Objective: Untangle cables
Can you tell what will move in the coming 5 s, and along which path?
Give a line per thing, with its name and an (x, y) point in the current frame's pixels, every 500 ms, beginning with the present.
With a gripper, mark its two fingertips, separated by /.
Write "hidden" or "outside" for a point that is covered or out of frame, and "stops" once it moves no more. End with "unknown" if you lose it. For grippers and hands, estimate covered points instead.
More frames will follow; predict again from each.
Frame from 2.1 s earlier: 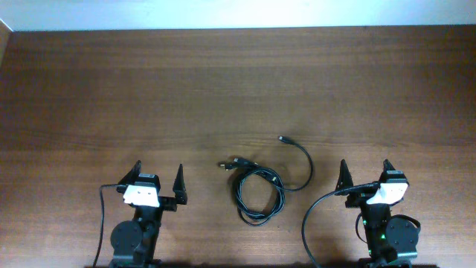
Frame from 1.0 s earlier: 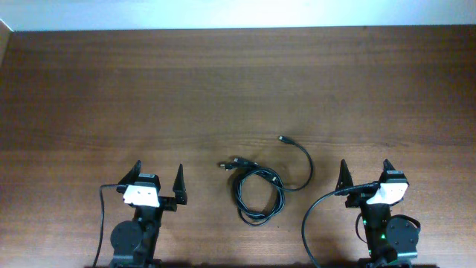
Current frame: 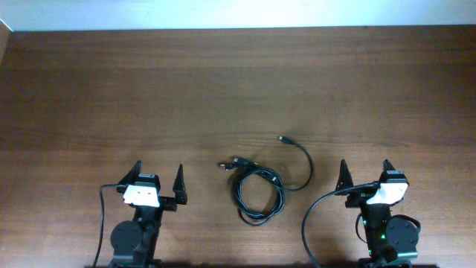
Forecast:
robot's left gripper: (142, 161)/(180, 164) (142, 161)/(180, 164) (142, 161)/(180, 164) (142, 161)/(180, 164) (143, 161)/(181, 165) (149, 163)/(186, 168) (155, 161)/(192, 171) (190, 169)/(221, 186) (214, 179)/(241, 196) (216, 182)/(246, 194) (217, 186)/(245, 191)

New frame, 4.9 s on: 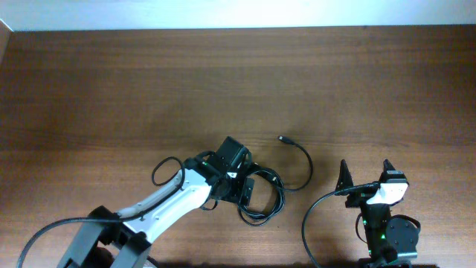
black cable bundle: (263, 185) (259, 182) (257, 181) (260, 182) (264, 173) (261, 161) (263, 152) (283, 155) (293, 157) stops
robot's left gripper: (217, 187)/(248, 194) (219, 183)/(244, 186) (231, 184)/(233, 184) (234, 184)/(235, 184) (242, 162)/(244, 162) (228, 152)/(230, 152) (237, 138)/(239, 139) (258, 143)/(259, 144) (272, 147)/(273, 148) stops
robot's right gripper: (344, 161)/(383, 161) (344, 161)/(383, 161) (344, 161)/(383, 161) (344, 161)/(383, 161) (343, 161)/(382, 161) (320, 174)/(348, 166) (321, 181)/(348, 175) (313, 175)/(337, 170) (311, 169)/(328, 169) (316, 169)/(323, 169) (320, 169)/(321, 169)

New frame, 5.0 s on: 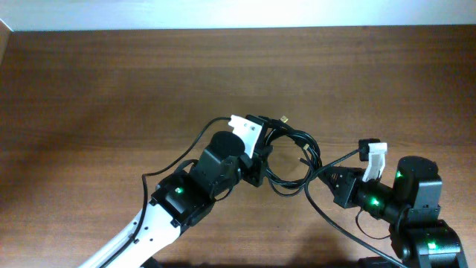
black cable bundle: (292, 156) (288, 181) (294, 186) (300, 191) (303, 193) (303, 198) (292, 186) (288, 173) (292, 167) (296, 163) (297, 163)
robot's left gripper: (269, 147)/(271, 147) (272, 164)/(273, 165) (283, 173)/(284, 175) (292, 175)/(293, 177) (295, 175)/(296, 177) (297, 177)/(298, 179) (278, 161)/(279, 162) (263, 149)/(265, 150) (267, 149)/(268, 149) (272, 149)/(273, 150) (274, 150)/(276, 150)
robot's right gripper: (320, 169)/(321, 169) (309, 173)/(327, 170) (309, 173)/(326, 170) (309, 173)/(327, 170) (315, 171)/(335, 171) (318, 168)/(340, 172) (318, 168)/(339, 172) (315, 173)/(336, 170) (312, 180)/(325, 173) (314, 179)/(322, 175) (318, 176)/(322, 174)

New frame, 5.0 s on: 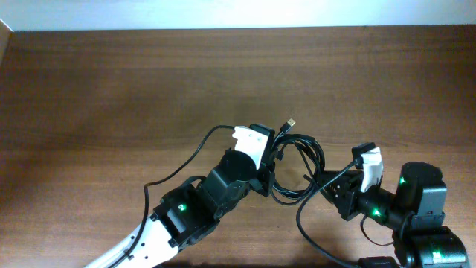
black cable bundle: (297, 163) (302, 167) (303, 168) (301, 166) (300, 165) (292, 163) (282, 162) (271, 155) (283, 155) (293, 161) (300, 163)
robot's left gripper: (274, 150)/(276, 150) (280, 151)/(281, 152) (280, 153)/(282, 154) (274, 153)/(276, 153) (275, 152)/(277, 152) (269, 152)/(271, 152) (246, 159)/(247, 158) (237, 158)/(238, 157) (250, 147)/(252, 147) (265, 148)/(267, 149) (272, 150)/(274, 150)
robot's right gripper: (318, 176)/(322, 174) (317, 177)/(323, 174) (312, 179)/(328, 172) (317, 177)/(323, 174) (320, 175)/(321, 175) (320, 174)/(320, 174) (321, 170)/(321, 170) (327, 168)/(343, 173) (323, 169)/(349, 173) (319, 175)/(345, 173) (325, 175)/(341, 174)

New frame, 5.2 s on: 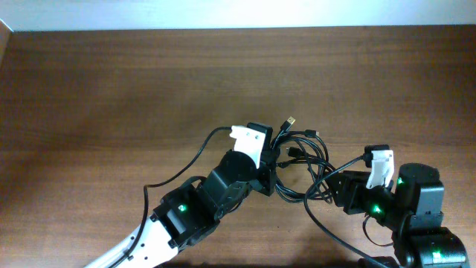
black cable bundle: (302, 162) (305, 163) (305, 163) (299, 162) (295, 163) (295, 165) (296, 166) (284, 158) (271, 150) (281, 151) (290, 152)
robot's left gripper: (276, 150)/(278, 150) (279, 151)/(280, 152) (276, 150)/(278, 151) (262, 150)/(264, 150) (249, 157)/(251, 156) (249, 158)/(250, 158) (251, 160)/(252, 159) (241, 155)/(242, 154) (243, 148)/(244, 148) (250, 147)/(251, 146) (261, 150)/(263, 149)
robot's right gripper: (326, 175)/(342, 173) (331, 174)/(337, 174) (336, 173)/(336, 173) (337, 172)/(337, 172) (338, 173)/(338, 173) (342, 177)/(342, 177) (347, 183)/(347, 183) (345, 173)/(367, 194) (335, 165)/(362, 184) (315, 168)/(342, 171) (308, 176)/(334, 171)

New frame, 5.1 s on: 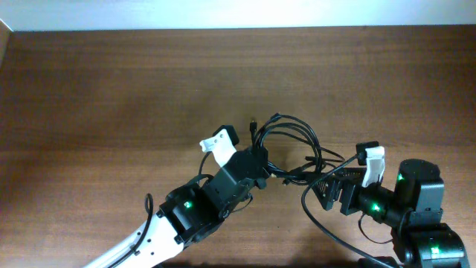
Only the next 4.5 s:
black cable bundle: (292, 152) (303, 156) (307, 160) (311, 164) (313, 163) (314, 162) (314, 162) (312, 162) (309, 162) (305, 165)
robot's left gripper: (263, 152)/(264, 151) (275, 156)/(276, 155) (280, 158)/(282, 157) (266, 156)/(303, 162) (269, 156)/(300, 174) (274, 153)/(304, 179) (290, 172)/(293, 218) (307, 180)/(299, 215) (307, 188)/(303, 206) (302, 187)/(298, 205)
robot's right gripper: (308, 176)/(334, 171) (309, 176)/(332, 171) (321, 172)/(322, 172) (323, 171)/(323, 171) (325, 170)/(325, 170) (325, 170)/(325, 170) (325, 170)/(325, 170) (322, 169)/(323, 169) (321, 169)/(321, 169) (318, 173)/(319, 173)

